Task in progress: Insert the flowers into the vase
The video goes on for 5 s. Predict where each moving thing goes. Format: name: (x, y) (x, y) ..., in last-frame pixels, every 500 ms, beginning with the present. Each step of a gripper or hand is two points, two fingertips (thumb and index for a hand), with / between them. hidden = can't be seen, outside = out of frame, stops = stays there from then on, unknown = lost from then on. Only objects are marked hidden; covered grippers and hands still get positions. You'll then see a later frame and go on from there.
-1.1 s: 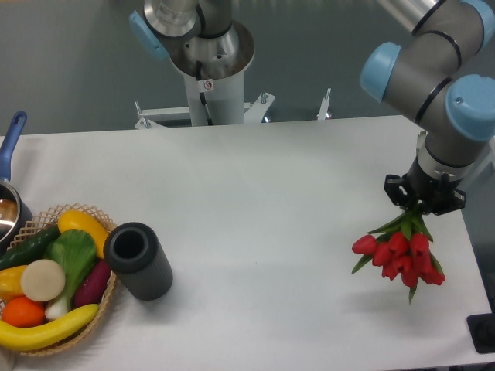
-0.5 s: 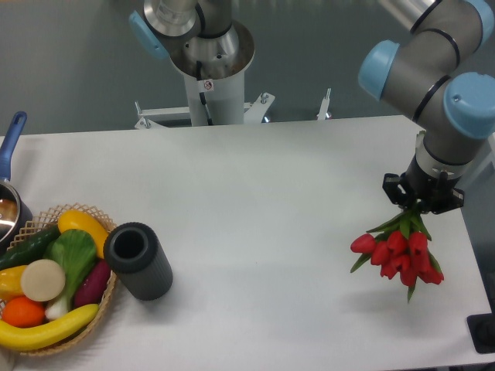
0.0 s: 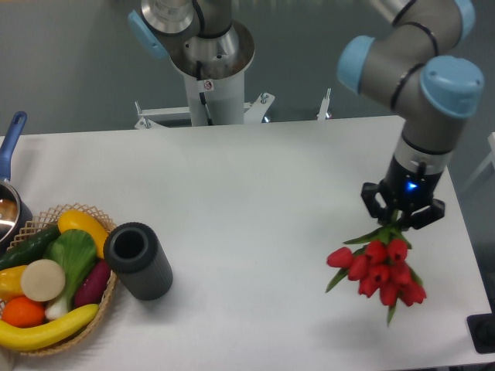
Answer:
red tulip bouquet: (380, 264) (331, 280) (252, 267) (152, 232) (102, 211) (81, 196) (72, 198) (68, 210) (79, 222) (91, 229) (100, 235)
gripper: (390, 234)/(390, 234) (340, 257)/(340, 257) (271, 264)/(271, 264) (178, 246)/(178, 246) (128, 234)/(128, 234) (101, 213)/(101, 213) (91, 219)/(91, 218) (87, 229)/(85, 227) (101, 240)/(97, 233) (113, 251)/(104, 235) (127, 258)/(106, 219)

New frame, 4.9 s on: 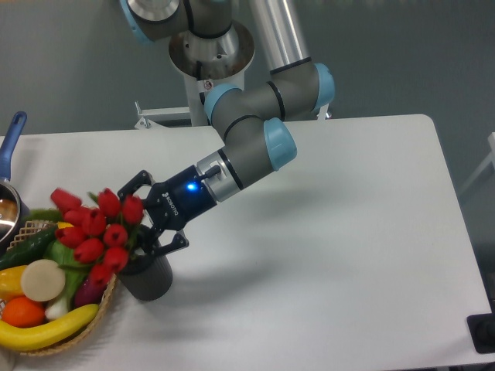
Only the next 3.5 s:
red tulip bouquet: (99, 235) (102, 231) (104, 222) (117, 219) (117, 223) (112, 226) (105, 237) (89, 279)
dark gray cylindrical vase: (139, 261) (139, 261) (142, 261) (153, 259) (157, 258) (153, 261) (147, 271) (139, 303)
human hand: outside outside outside (125, 302)/(179, 287) (130, 327)/(161, 324) (132, 316)/(166, 307) (130, 300)/(181, 276) (123, 342)/(179, 313)
gripper: (123, 257)/(105, 224) (140, 258)/(114, 213) (157, 251)/(129, 208) (178, 245)/(147, 203) (188, 246)/(156, 207) (212, 238)/(176, 204) (308, 231)/(263, 209) (405, 217)/(358, 209)

